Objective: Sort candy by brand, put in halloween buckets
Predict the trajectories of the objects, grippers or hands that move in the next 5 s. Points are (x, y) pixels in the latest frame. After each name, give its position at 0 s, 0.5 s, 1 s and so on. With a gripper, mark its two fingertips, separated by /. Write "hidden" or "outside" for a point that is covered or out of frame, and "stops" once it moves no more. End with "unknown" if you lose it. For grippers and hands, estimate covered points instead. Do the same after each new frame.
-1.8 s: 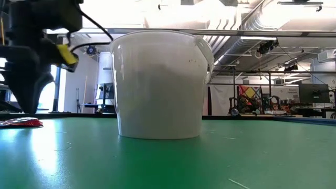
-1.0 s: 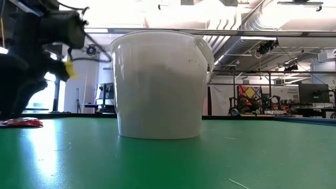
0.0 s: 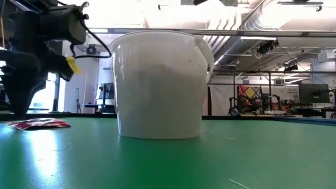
red candy packet: (39, 124) (40, 124) (40, 124) (40, 124) (41, 124) (46, 124) (57, 122) (67, 122) (74, 124) (74, 124) (79, 124)
robot's left gripper: (20, 118)/(19, 118) (26, 115)/(25, 114) (23, 116)/(12, 112) (32, 117)/(20, 117) (20, 126)/(7, 129) (23, 131)/(11, 134) (26, 131)/(25, 131) (27, 120)/(27, 120) (19, 136)/(20, 130) (29, 136)/(35, 126) (45, 128)/(51, 122)
robot's right gripper: (196, 3)/(196, 3) outside (198, 10)/(198, 10) (202, 21)/(202, 21) stops

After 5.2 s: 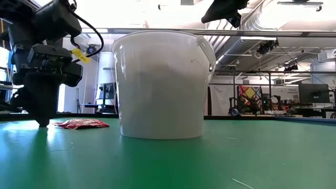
red candy packet: (81, 124) (81, 124) (81, 124) (81, 124) (87, 118) (102, 82) hidden hidden hidden hidden hidden
robot's left gripper: (46, 128)/(52, 122) (60, 118)/(64, 113) (55, 129)/(59, 124) (60, 128)/(60, 128) (70, 113)/(70, 113) (99, 71)/(99, 71) (122, 50)/(122, 50) (149, 53)/(149, 53) (171, 67)/(171, 67) (174, 79)/(174, 79) (165, 87)/(166, 86)
robot's right gripper: (203, 20)/(203, 20) (203, 20)/(203, 20) (204, 21)/(204, 21) (204, 22)/(204, 22) (204, 22)/(204, 22) (204, 22)/(204, 22) (204, 22)/(204, 22) (204, 23)/(204, 23) (204, 25)/(204, 25) (205, 26)/(205, 26) (206, 27)/(206, 27)

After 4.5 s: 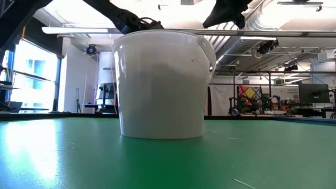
robot's left gripper: (174, 79)/(174, 79) (165, 87)/(166, 86) (162, 78)/(165, 77) (175, 66)/(179, 64) (184, 60)/(187, 58) (171, 60)/(173, 58) (140, 53)/(142, 49) (129, 52)/(131, 49) stops
robot's right gripper: (205, 26)/(205, 26) (206, 27)/(206, 27) (207, 24)/(207, 24) (210, 31)/(210, 31) (226, 42)/(226, 42) (286, 47)/(285, 49) outside outside outside outside outside

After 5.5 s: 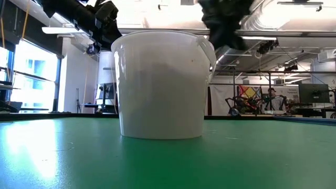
robot's left gripper: (129, 52)/(131, 48) (129, 52)/(131, 49) (128, 53)/(131, 49) (128, 52)/(130, 49) (131, 47)/(131, 47) (127, 19)/(127, 19) (123, 13)/(123, 13) (123, 12)/(123, 12) (123, 15)/(123, 15) (122, 16)/(122, 16) (114, 18)/(114, 18)
robot's right gripper: (208, 56)/(208, 56) (180, 72)/(180, 72) (176, 85)/(178, 86) (171, 76)/(174, 77) (170, 89)/(170, 89) (153, 64)/(153, 64) (140, 51)/(140, 51) (177, 39)/(177, 39) (226, 41)/(226, 41) (253, 59)/(253, 59) (259, 54)/(259, 54)

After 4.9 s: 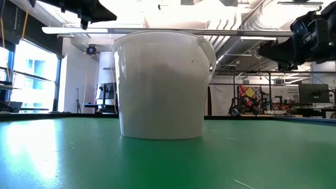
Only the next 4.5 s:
robot's left gripper: (118, 17)/(118, 17) (103, 27)/(103, 27) (90, 36)/(90, 36) (92, 58)/(92, 58) (90, 61)/(90, 61) stops
robot's right gripper: (259, 53)/(259, 53) (258, 55)/(258, 55) (257, 57)/(257, 57) (256, 60)/(256, 60) stops

